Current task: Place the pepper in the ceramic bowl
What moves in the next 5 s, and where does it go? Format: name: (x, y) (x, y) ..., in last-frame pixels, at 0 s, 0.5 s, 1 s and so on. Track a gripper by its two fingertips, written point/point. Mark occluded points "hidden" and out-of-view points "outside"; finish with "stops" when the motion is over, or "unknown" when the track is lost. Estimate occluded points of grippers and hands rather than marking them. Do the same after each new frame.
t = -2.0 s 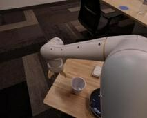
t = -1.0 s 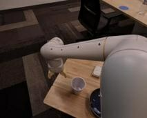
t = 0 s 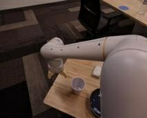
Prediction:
robot's right gripper: (52, 77)/(66, 76) (52, 77)/(66, 76) (52, 77)/(66, 76) (52, 77)/(66, 76) (54, 77)/(68, 76) (64, 73)/(79, 73) (70, 72)/(84, 72) (71, 71)/(86, 71) (86, 71)/(99, 73) (95, 76)/(109, 76) (96, 76)/(111, 76)

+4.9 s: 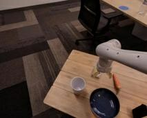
orange pepper: (117, 82) (117, 82) (117, 82) (117, 82) (117, 82) (117, 82) (117, 82) (117, 82) (117, 82) (115, 82) (110, 80)
robot's right gripper: (95, 76)/(110, 76) (102, 79)/(116, 77) (107, 80)/(120, 76) (108, 80)/(120, 77) (109, 80)/(121, 77) (110, 80)/(122, 78) (110, 81)/(122, 79) (110, 82)/(122, 80) (110, 84)/(121, 81) (113, 84)/(117, 83) (112, 80)/(113, 80)

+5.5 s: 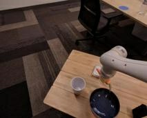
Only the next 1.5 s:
orange pepper: (104, 77) (104, 80) (107, 88) (109, 95)
robot's right gripper: (104, 78)/(105, 77) (104, 79)/(105, 79) (108, 87)/(109, 87) (107, 96)/(112, 93)

